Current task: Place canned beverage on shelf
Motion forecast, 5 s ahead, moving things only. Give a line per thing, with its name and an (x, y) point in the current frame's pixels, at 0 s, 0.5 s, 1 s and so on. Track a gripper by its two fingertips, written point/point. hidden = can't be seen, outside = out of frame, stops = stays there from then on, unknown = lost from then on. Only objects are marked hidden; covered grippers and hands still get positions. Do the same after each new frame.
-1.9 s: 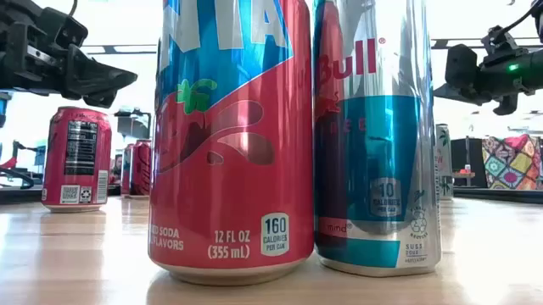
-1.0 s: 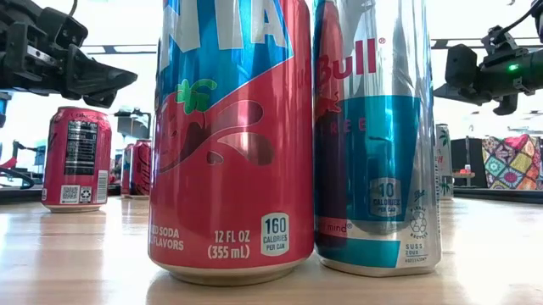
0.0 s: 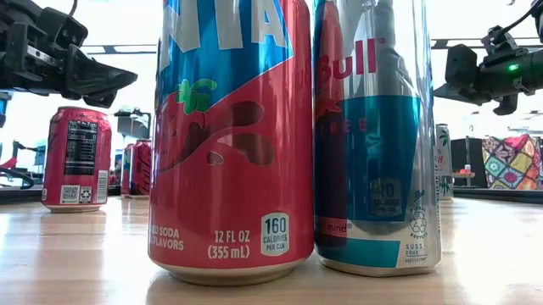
robot's left gripper: (135, 80)/(135, 80) (143, 89)/(143, 89) (146, 98)/(146, 98) (143, 99)/(143, 99) (136, 45)/(136, 45) (138, 39)/(138, 38) (131, 44)/(137, 35) (138, 46)/(146, 38) (140, 53)/(148, 46) (154, 66)/(161, 55) (156, 71)/(163, 63)
robot's right gripper: (429, 97)/(429, 97) (429, 97)/(429, 97) (429, 97)/(429, 97) (420, 92)/(420, 92) (415, 87)/(415, 87) (415, 54)/(416, 58) (392, 53)/(409, 66) (403, 85)/(427, 88) (397, 85)/(422, 85) (408, 99)/(433, 101) (421, 107)/(444, 108)

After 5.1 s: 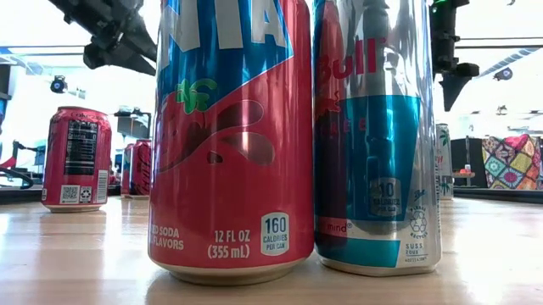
robot's left gripper: (157, 74)/(164, 66) (163, 85)/(171, 77) (162, 81)/(169, 73) (166, 66)/(173, 57) (166, 66)/(173, 58) (166, 66)/(172, 57) (164, 67)/(171, 58) (165, 67)/(171, 58) (167, 67)/(175, 57) (195, 77)/(204, 69) (264, 62)/(276, 48)
robot's right gripper: (418, 108)/(441, 108) (416, 130)/(439, 127) (420, 135)/(436, 133) (422, 99)/(437, 99) (400, 74)/(416, 76) (382, 67)/(398, 69) (364, 65)/(377, 68) (345, 63)/(358, 70) (330, 47)/(342, 57) (333, 56)/(344, 65) (339, 42)/(346, 52)

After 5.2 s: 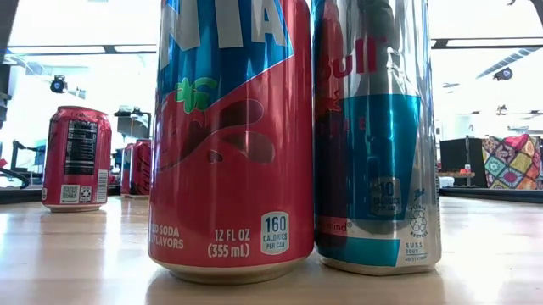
robot's left gripper: (284, 66)/(297, 54) (326, 59)/(338, 44) (344, 59)/(357, 43) (342, 61)/(352, 49) (332, 59)/(343, 48) (342, 47)/(350, 32) (346, 22)/(353, 3) (346, 22)/(353, 2) (335, 29)/(343, 8) (304, 39)/(315, 22) (282, 20)/(291, 6)
robot's right gripper: (340, 33)/(346, 45) (354, 18)/(357, 33) (359, 22)/(361, 37) (356, 19)/(358, 36) outside/(351, 13) outside/(370, 6) outside outside/(344, 4) outside/(341, 7) (331, 40)/(339, 49) (331, 73)/(340, 79)

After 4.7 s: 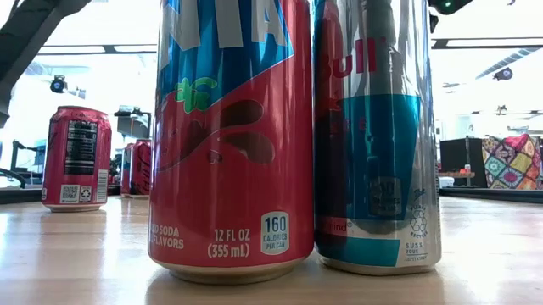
robot's left gripper: (296, 26)/(307, 10) (270, 16)/(278, 3) (220, 26)/(228, 12) (182, 43)/(192, 30) (178, 53)/(186, 44) (139, 46)/(144, 36) outside outside outside outside outside
robot's right gripper: (329, 55)/(337, 62) (336, 80)/(345, 86) (333, 81)/(344, 87) (337, 68)/(350, 75) (351, 40)/(365, 55) (357, 29)/(371, 49) (317, 26)/(333, 51) (289, 5)/(305, 35) (287, 2)/(303, 33) (287, 2)/(303, 33) outside/(300, 24)

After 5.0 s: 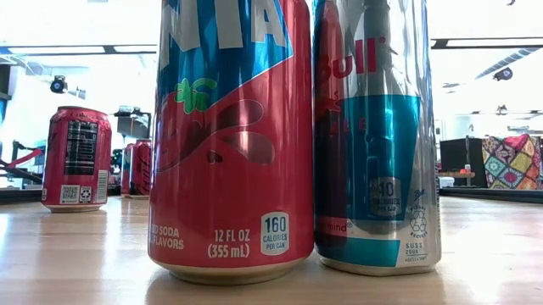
robot's left gripper: outside outside outside outside (116, 1)/outside (174, 8)/outside (183, 13)/outside (189, 23)/outside (199, 32)/outside (199, 42)/(190, 12) (217, 38)/(210, 8)
robot's right gripper: outside/(300, 24) outside/(284, 16) outside/(253, 10) outside outside outside/(246, 1) outside/(247, 3) outside/(242, 1) outside outside/(233, 12) outside/(250, 16)

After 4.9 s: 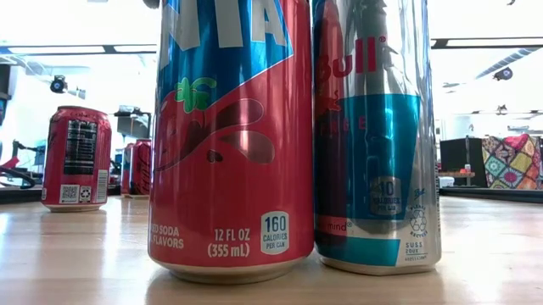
robot's left gripper: (207, 42)/(198, 13) (230, 38)/(224, 9) (250, 19)/outside (255, 8)/outside outside outside (269, 19)/outside (279, 16)/outside (272, 34)/(278, 15) (273, 31)/(280, 11) (257, 34)/(269, 6)
robot's right gripper: outside/(252, 19) outside/(255, 27) outside/(253, 28) outside/(250, 27) outside/(258, 18) outside outside outside outside outside (306, 6)/(315, 19)

